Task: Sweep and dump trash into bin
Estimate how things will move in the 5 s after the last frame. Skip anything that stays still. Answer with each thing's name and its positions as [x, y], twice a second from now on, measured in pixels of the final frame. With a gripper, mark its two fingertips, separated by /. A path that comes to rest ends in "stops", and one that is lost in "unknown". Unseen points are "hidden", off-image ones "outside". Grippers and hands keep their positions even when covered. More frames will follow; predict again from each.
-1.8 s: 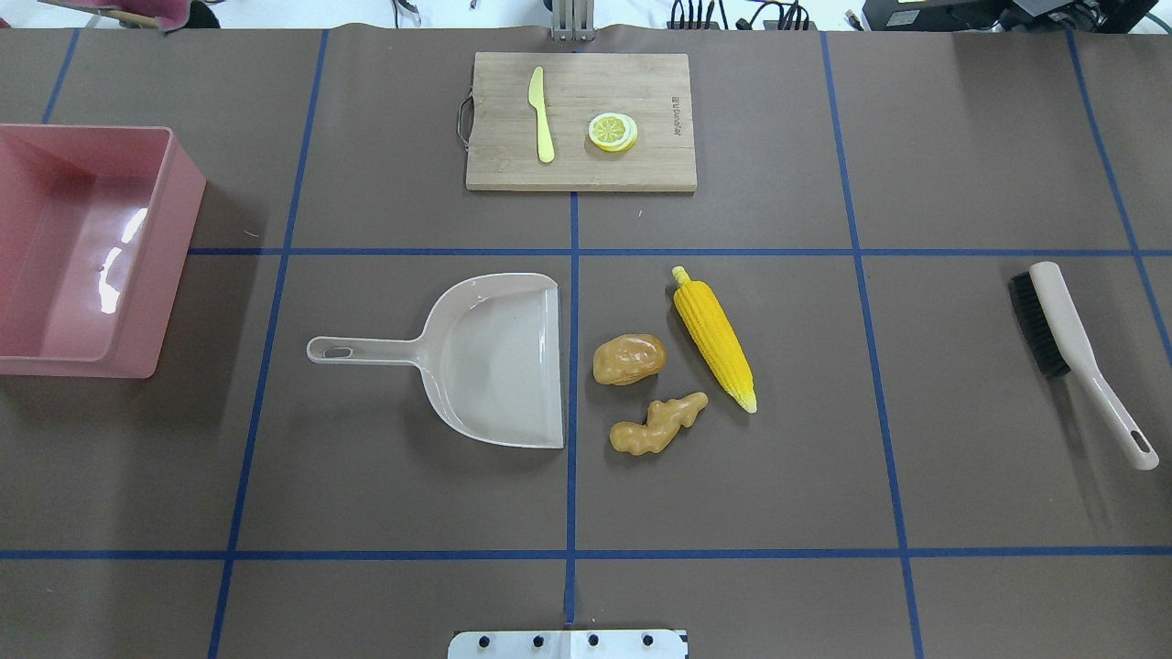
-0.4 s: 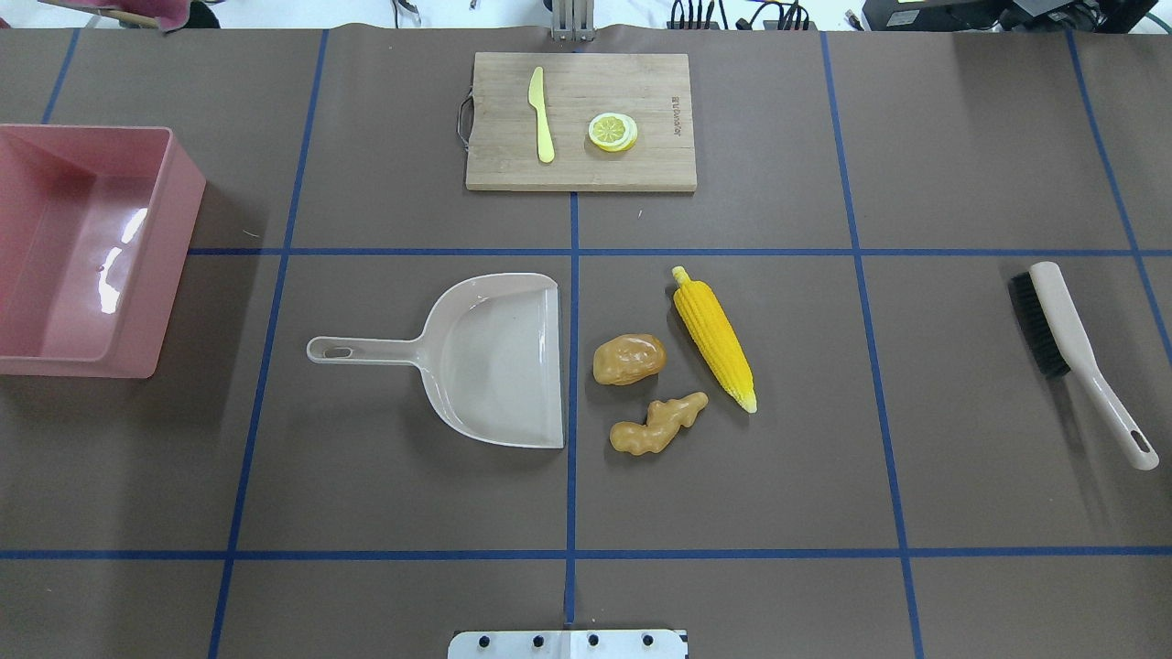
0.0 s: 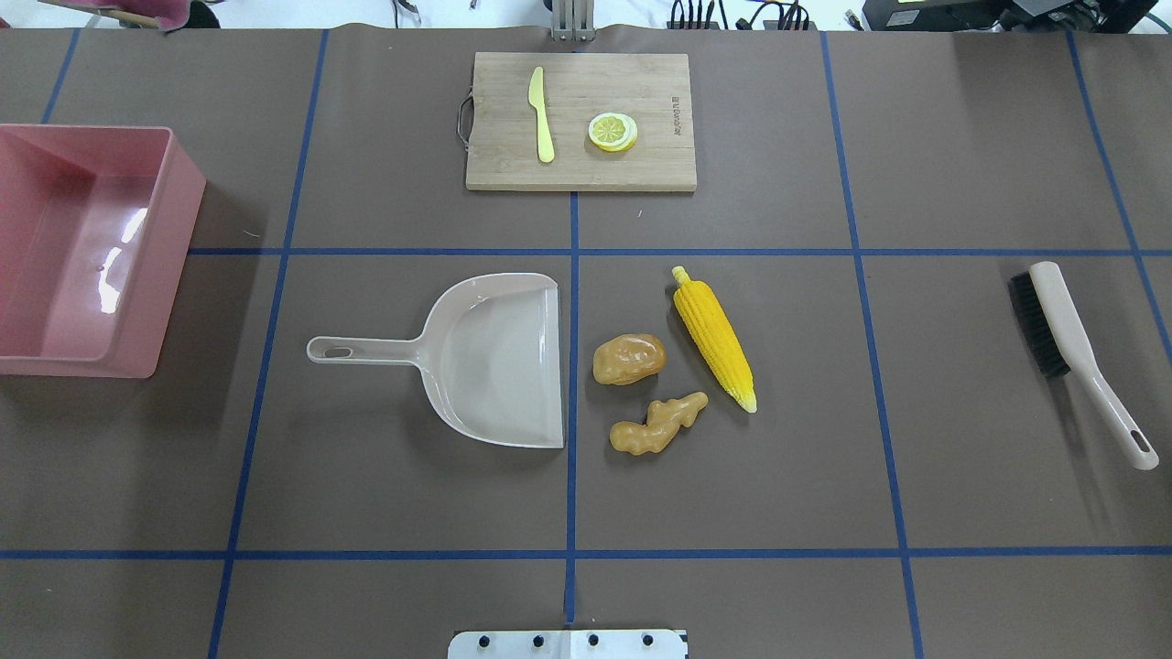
beige brush with black bristles: [1073, 350] [1073, 350] [1073, 350] [1073, 350] [1073, 350] [1073, 350] [1073, 350] [1073, 349] [1071, 344] [1043, 304] [1016, 264]
robot's left gripper: outside outside outside outside/[42, 281] [183, 289]/[209, 346] [259, 319]/[266, 389] [316, 300]/[307, 372] [339, 305]/[327, 376] [342, 306]/[331, 376] [339, 296]/[331, 367] [341, 293]/[336, 364]
robot's right gripper: outside outside outside [1151, 375]/outside [1092, 395]/[1158, 381] [1077, 411]/[1141, 397] [1076, 419]/[1138, 407] [1082, 423]/[1122, 416] [1090, 422]/[1108, 419] [1085, 394]/[1102, 391] [1044, 345]/[1064, 341]

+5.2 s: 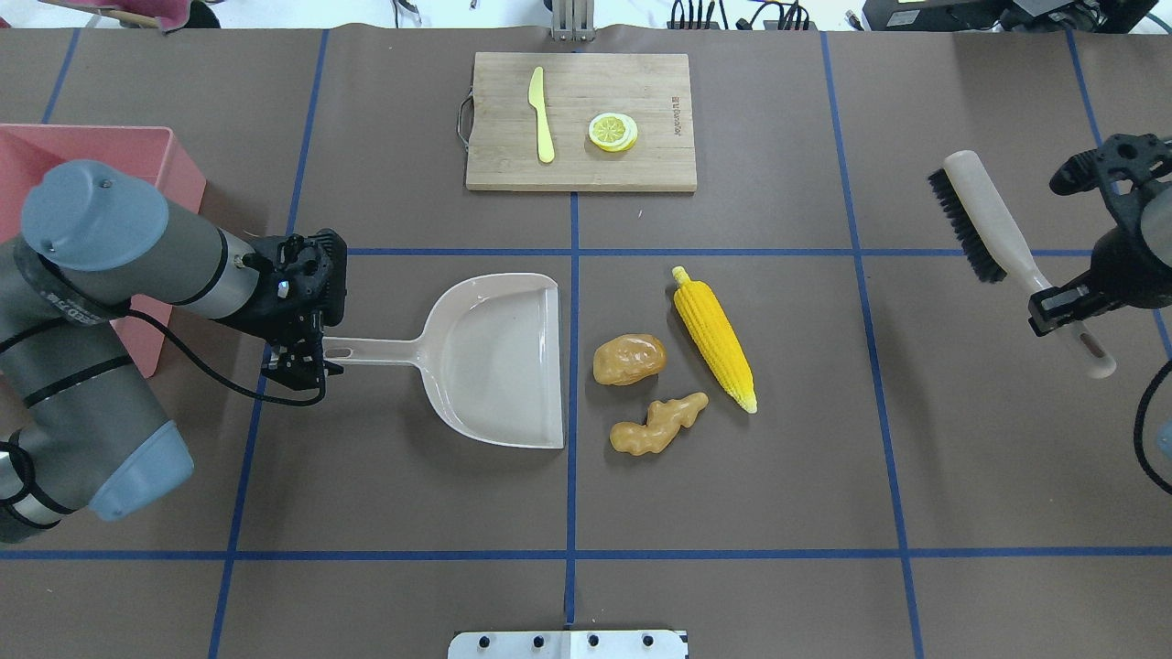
beige brush with black bristles: [1005, 249] [916, 270] [832, 293] [794, 338] [765, 361] [738, 377] [707, 389] [672, 397] [641, 409] [602, 418] [563, 420]
yellow corn cob: [714, 339] [714, 339] [714, 339] [714, 339] [714, 339] [695, 344] [664, 350] [632, 353] [603, 357] [562, 358] [525, 361]
brown potato: [628, 359] [628, 359] [628, 359] [628, 359] [628, 359] [628, 359] [612, 364] [582, 374] [555, 385] [515, 389] [484, 394]
tan ginger root: [657, 425] [657, 425] [657, 425] [657, 425] [657, 425] [647, 431] [634, 443] [624, 456] [614, 467] stops
robot's left gripper: [345, 301]/[341, 371] [353, 322]/[347, 391] [361, 330]/[355, 398] stops
robot's right gripper: [1029, 332]/[1050, 325] [945, 338]/[965, 327] [856, 359]/[876, 349] [814, 404]/[833, 396] [789, 433]/[809, 426] [751, 446]/[770, 440] [709, 455]/[729, 450] [666, 468]/[686, 465] [636, 480]/[656, 479] [594, 495]/[614, 494] [542, 495]/[562, 496]

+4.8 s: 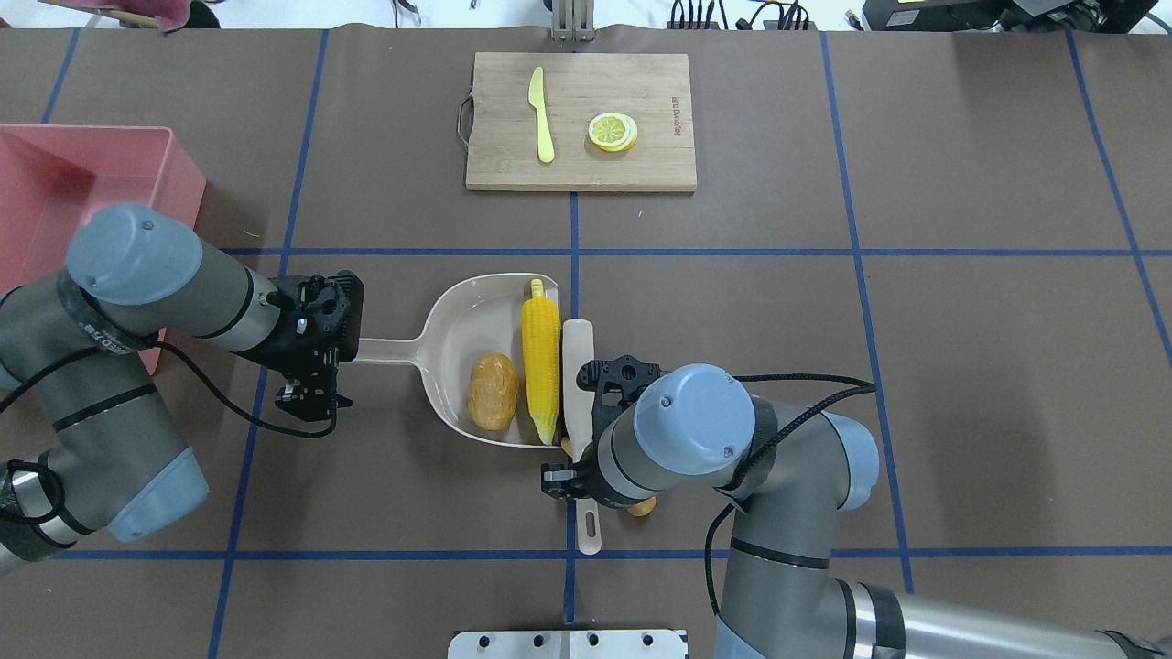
beige brush with black bristles: [580, 423] [542, 418] [532, 416] [567, 445] [609, 481] [651, 517] [665, 543] [673, 566] [672, 561] [650, 537] [627, 517]
yellow corn cob: [540, 359] [507, 363] [496, 363] [497, 363] [498, 365] [500, 366] [500, 363] stops
brown potato: [493, 392] [472, 397] [465, 399] [465, 400] [465, 400] [465, 401] [463, 396] [461, 390] [460, 384] stops
tan ginger root: [617, 472] [617, 472] [617, 472] [615, 473] [612, 473] [609, 474] [609, 474] [611, 474] [612, 474] [601, 465] [585, 453]
robot's left gripper: [357, 337]/[350, 404] [357, 337]/[349, 404] [357, 337]/[350, 403] [359, 339]/[354, 398] [364, 348]/[361, 384] [367, 337]/[363, 372] [372, 327]/[367, 362] [381, 310]/[376, 345] [389, 296]/[384, 331] stops
robot's right gripper: [564, 495]/[584, 495] [515, 493]/[535, 494] [499, 488]/[519, 492] [574, 496]/[595, 501] [620, 546]/[642, 553] [627, 599]/[649, 605] [654, 606]/[677, 612] [653, 655]/outside [649, 644]/[671, 649] [625, 615]/[648, 620] [603, 591]/[625, 596]

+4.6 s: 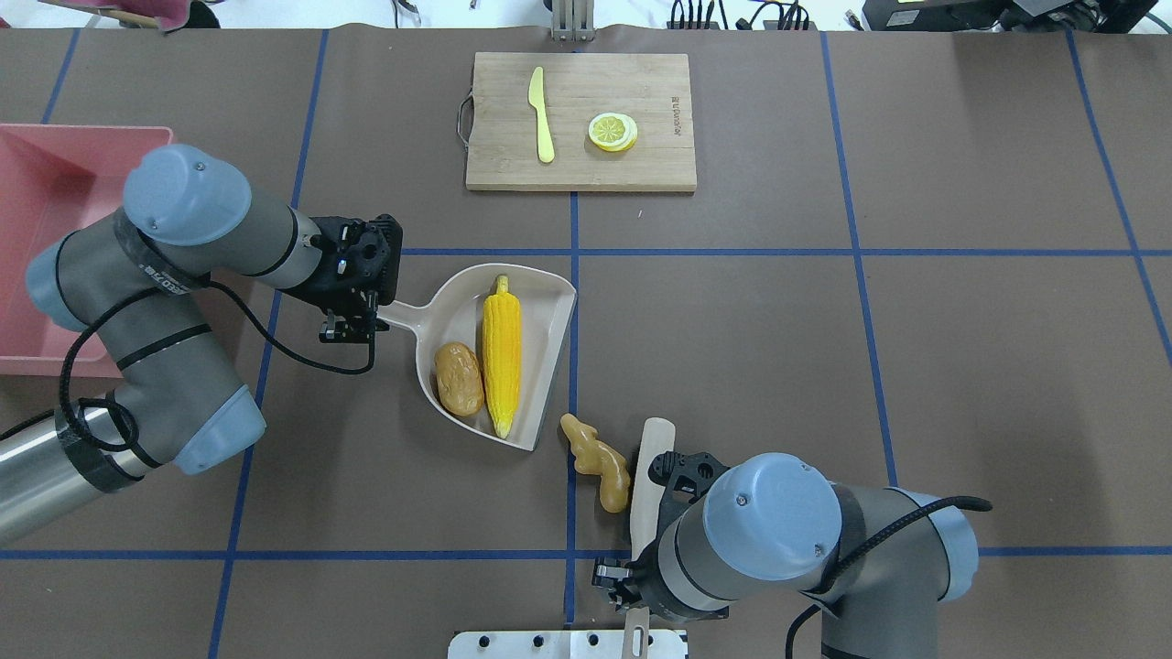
beige brush with black bristles: [643, 531] [621, 512] [600, 493] [579, 473] [562, 450] [549, 430] [541, 416] [534, 401] [531, 390] [543, 388] [575, 411]
tan ginger root: [597, 461] [580, 450] [563, 438] [547, 427] [529, 417] [518, 410] stops
robot's left gripper: [393, 290]/[389, 324] [394, 289]/[389, 323] [392, 285]/[387, 320] [387, 278]/[382, 313] [385, 275]/[380, 310] [385, 274]/[380, 309] [385, 273]/[380, 308] [383, 263]/[378, 302] [381, 256]/[374, 305] [375, 243]/[361, 309] [366, 240]/[347, 307]
robot's right gripper: [618, 608]/[639, 613] [596, 583]/[617, 588] [574, 562]/[594, 568] [550, 546]/[570, 552] [529, 518]/[548, 525] [510, 494]/[528, 501] [496, 475]/[514, 484] [484, 458]/[501, 468] [481, 451]/[498, 462] [488, 449]/[505, 461] [528, 472]/[546, 484]

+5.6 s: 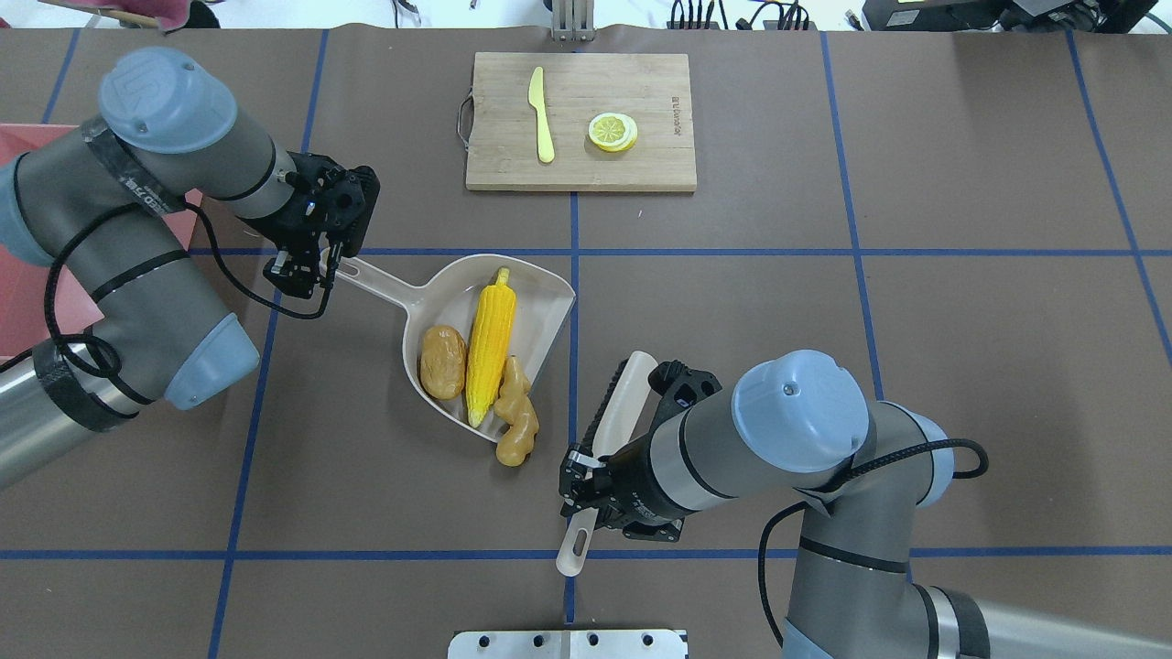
beige brush with black bristles: [606, 449] [614, 457] [622, 466] [631, 474] [644, 480] [657, 486] [650, 494] [642, 488] [639, 478] [637, 469] [624, 525]
tan ginger root: [516, 412] [516, 412] [516, 412] [516, 412] [516, 412] [516, 412] [516, 412] [543, 402] stops
robot's left gripper: [354, 221]/[331, 285] [354, 229]/[332, 291] [364, 245]/[342, 302] [366, 256]/[348, 304] [365, 262]/[351, 301] [363, 273]/[356, 291] [363, 277]/[359, 289] [361, 283]/[360, 286] [359, 285]/[358, 287] [345, 291]/[344, 293] [328, 301]/[328, 304]
robot's right gripper: [562, 511]/[581, 523] [570, 536]/[589, 547] [575, 541]/[595, 552] [596, 534]/[617, 544] [619, 528]/[640, 538] [622, 547]/[644, 556] [616, 565]/[639, 574] [615, 559]/[638, 566] [619, 540]/[643, 546] [607, 544]/[631, 550] [600, 596]/[624, 602]

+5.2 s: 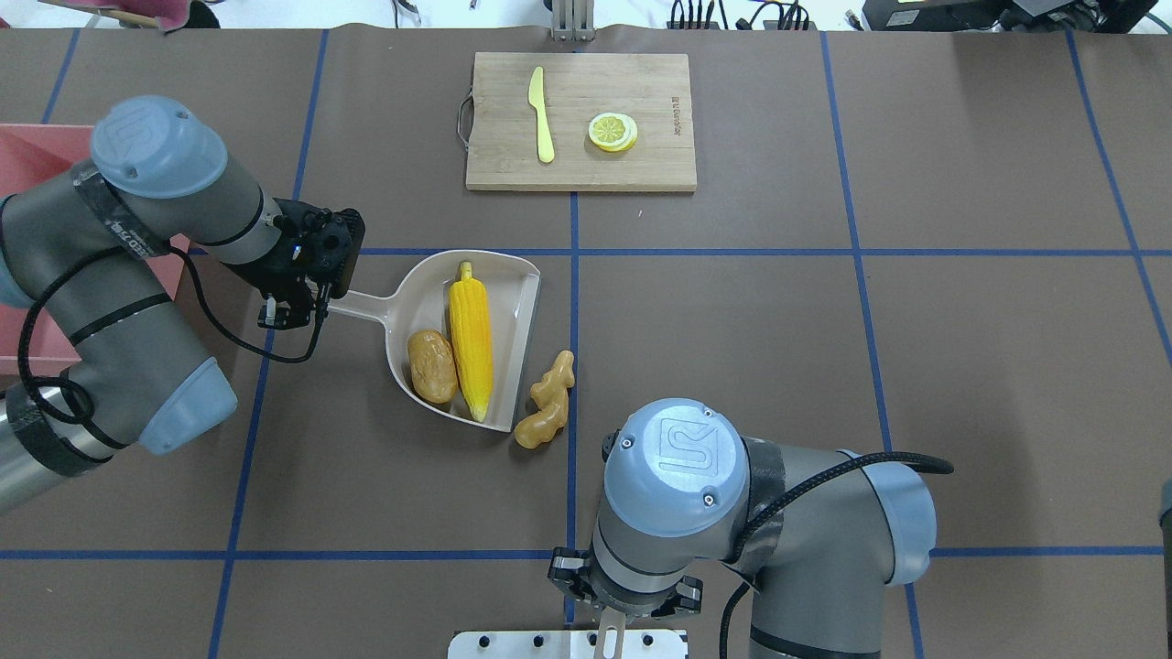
beige dustpan: [441, 333] [435, 335] [432, 339] [435, 341] [437, 342] [438, 342] [438, 342] [438, 349] [438, 357] stops
beige brush with black bristles: [619, 546] [597, 540] [588, 503] [574, 468] [552, 430] [536, 405] [528, 392] [523, 378] [519, 365] [552, 371] [594, 381]
yellow corn cob: [471, 341] [466, 341] [462, 344] [466, 346] [468, 349] [469, 349] [469, 348] [469, 354] [469, 363] stops
brown potato: [432, 366] [427, 369] [425, 374] [429, 377] [431, 379] [432, 379] [432, 379] [432, 385] [432, 394] stops
tan ginger root: [546, 401] [546, 401] [546, 401] [540, 399] [525, 388] [510, 374] [508, 372] [511, 376] [517, 383] [524, 385] [530, 386]
robot's left gripper: [329, 302]/[329, 304] [322, 307]/[321, 309] [316, 314]/[316, 317] [320, 319]/[319, 321] [322, 320]/[321, 322] [324, 318]/[323, 321] [325, 317]/[324, 319] [327, 323]/[326, 325] [326, 333]/[325, 334] stops
robot's right gripper: [597, 609]/[621, 614] [578, 605]/[602, 610] [564, 576]/[587, 581] [548, 531]/[570, 535] [524, 499]/[545, 504] [505, 469]/[525, 474] [495, 456]/[516, 460] [489, 452]/[510, 457] [485, 435]/[507, 440] [529, 428]/[550, 434] [588, 453]/[610, 457]

